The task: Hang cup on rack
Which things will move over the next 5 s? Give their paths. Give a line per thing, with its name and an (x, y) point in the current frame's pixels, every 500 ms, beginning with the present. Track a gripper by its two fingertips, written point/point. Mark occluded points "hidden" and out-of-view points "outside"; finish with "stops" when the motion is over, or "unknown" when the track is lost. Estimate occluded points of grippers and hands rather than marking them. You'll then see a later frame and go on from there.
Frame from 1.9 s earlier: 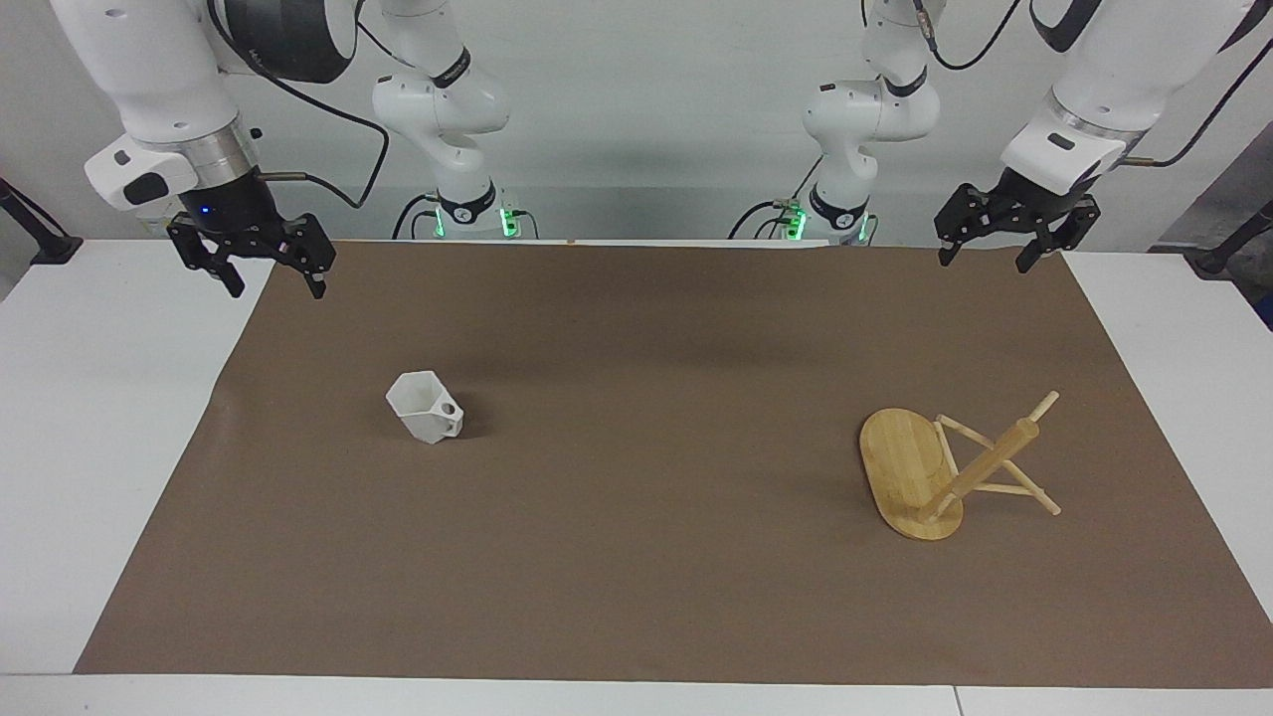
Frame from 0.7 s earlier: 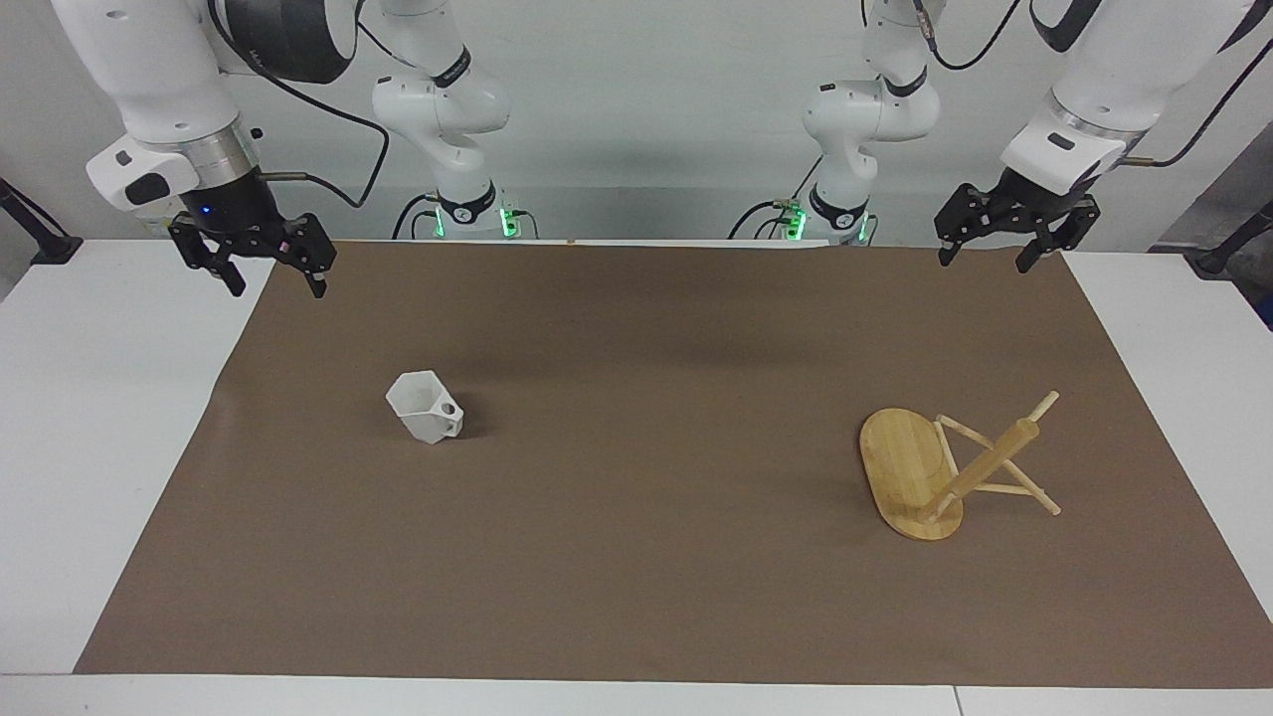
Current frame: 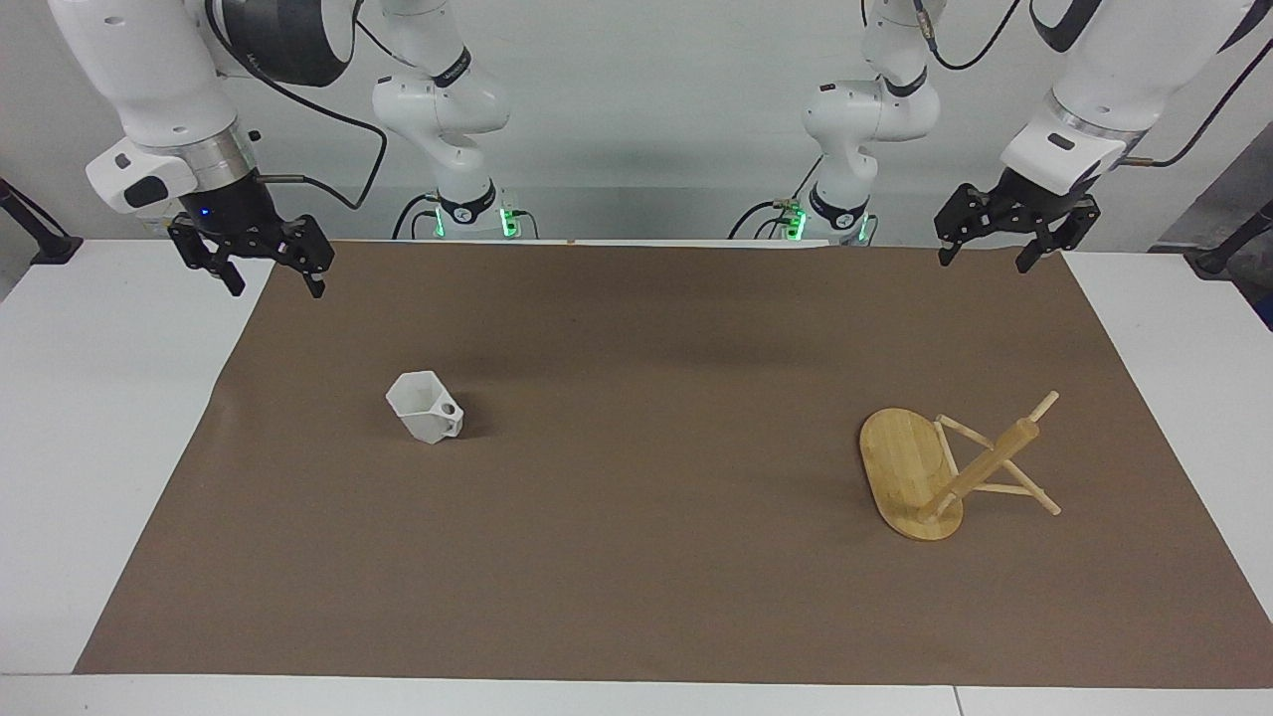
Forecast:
robot's right gripper: (242, 291)/(316, 292) (245, 290)/(319, 291) (255, 294)/(328, 294) (290, 331)/(359, 330) (340, 379)/(402, 379) (347, 387)/(404, 392) (355, 395)/(408, 406) (361, 398)/(411, 409) (377, 402)/(412, 411) (398, 407)/(405, 409) (399, 408)/(403, 409)

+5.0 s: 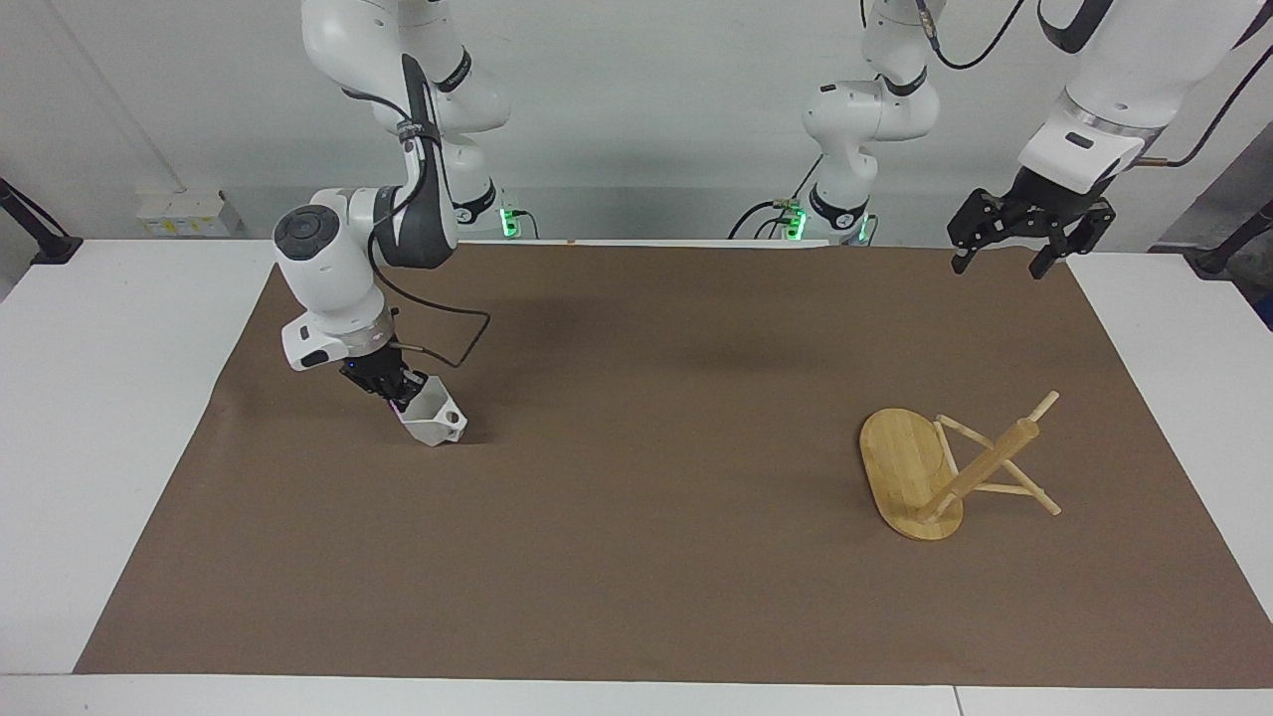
white hexagonal cup: (430, 410) (454, 388) (514, 355) (628, 297) (702, 251) (752, 237) stops
robot's left gripper: (961, 267)/(1034, 271) (963, 275)/(1035, 278) (926, 288)/(982, 287) (844, 338)/(871, 317) (813, 354)/(808, 308) (776, 343)/(769, 289) (800, 324)/(790, 269) (789, 305)/(777, 248) (782, 291)/(769, 234) (777, 289)/(766, 247) (781, 290)/(768, 247)
robot's right gripper: (399, 408)/(403, 409) (418, 391)/(422, 391) (478, 363)/(482, 362) (594, 313)/(597, 310) (671, 273)/(674, 270) (716, 264)/(718, 261) stops

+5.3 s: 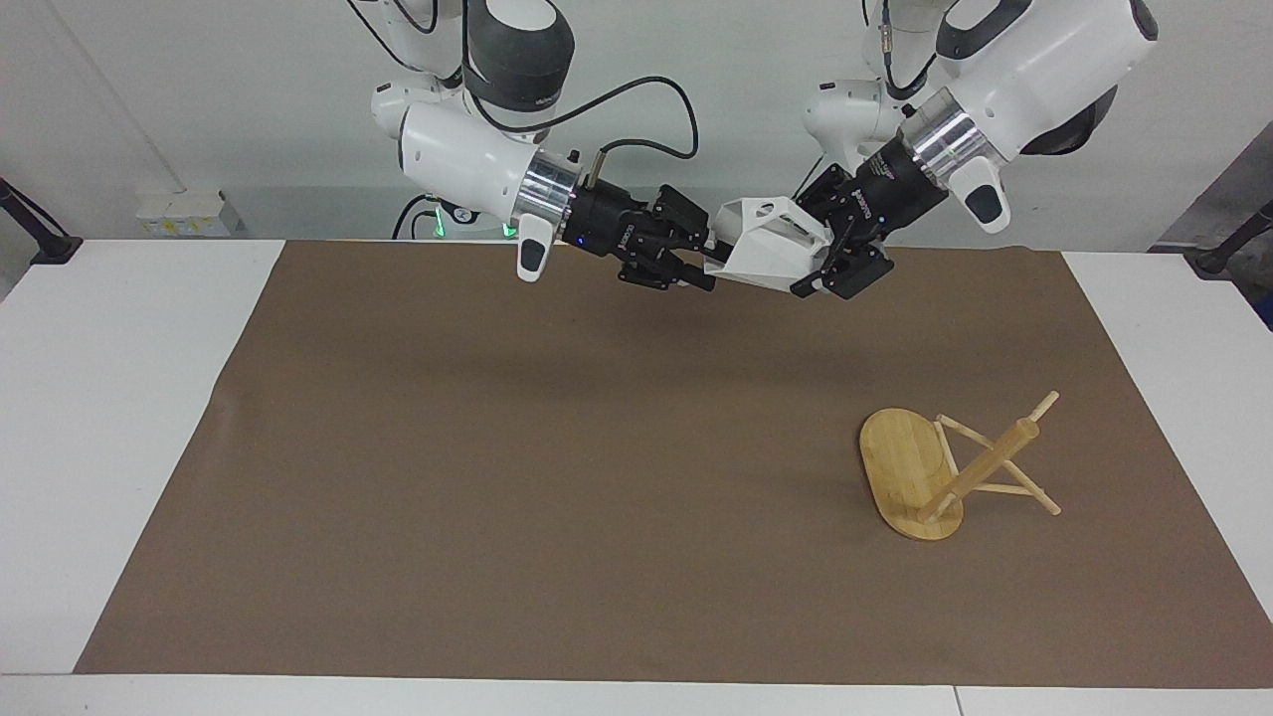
white hexagonal cup: (768, 243) (780, 277) (812, 346) (842, 403) (870, 431) (886, 441) (901, 450) (910, 456) (915, 459) (919, 457) (924, 454)
robot's left gripper: (795, 294)/(780, 252) (816, 326)/(792, 283) (849, 370)/(813, 328) (879, 419)/(836, 384) (893, 432)/(846, 405) (898, 436)/(851, 414) (912, 444)/(865, 426) (912, 447)/(867, 432) (917, 451)/(873, 437) stops
robot's right gripper: (714, 281)/(733, 256) (690, 295)/(722, 253) (628, 341)/(677, 305) (523, 383)/(586, 360) (413, 389)/(481, 378) (377, 382)/(446, 378) (371, 382)/(441, 378) (370, 382)/(440, 378) (368, 380)/(438, 380) (384, 357)/(450, 362) (396, 346)/(460, 349)

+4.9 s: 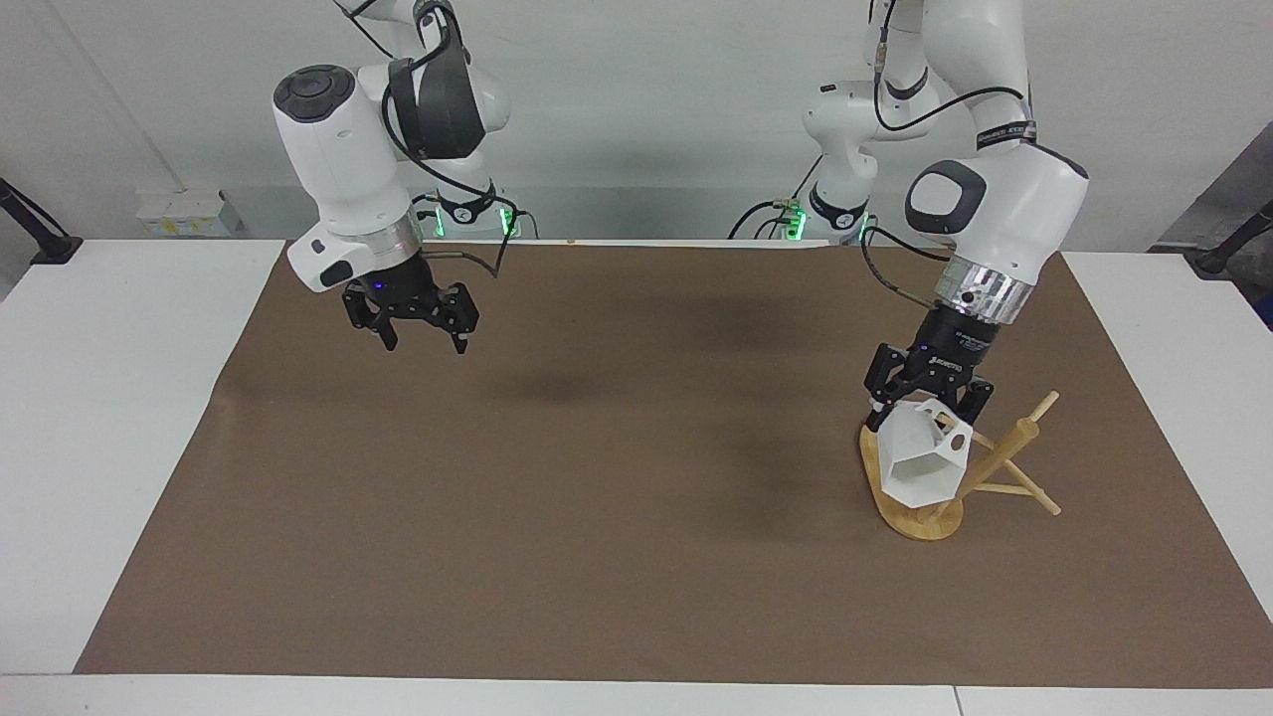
white hexagonal cup: (923, 453) (937, 455) (943, 455) stops
robot's left gripper: (923, 446)/(877, 431) (936, 447)/(891, 434) (940, 447)/(896, 436) (941, 443)/(898, 433) (951, 432)/(899, 416) (978, 396)/(912, 372) (969, 382)/(914, 339) (955, 348)/(956, 309) (953, 321)/(1003, 302) (961, 269)/(1036, 272) (964, 244)/(1041, 251)
robot's right gripper: (396, 346)/(460, 349) (396, 346)/(460, 349) (395, 346)/(460, 349) (395, 346)/(459, 349) (385, 349)/(451, 350) (382, 350)/(447, 350) (372, 353)/(440, 351) (368, 349)/(436, 348) (356, 324)/(426, 324) (337, 298)/(409, 299) (332, 286)/(404, 287)

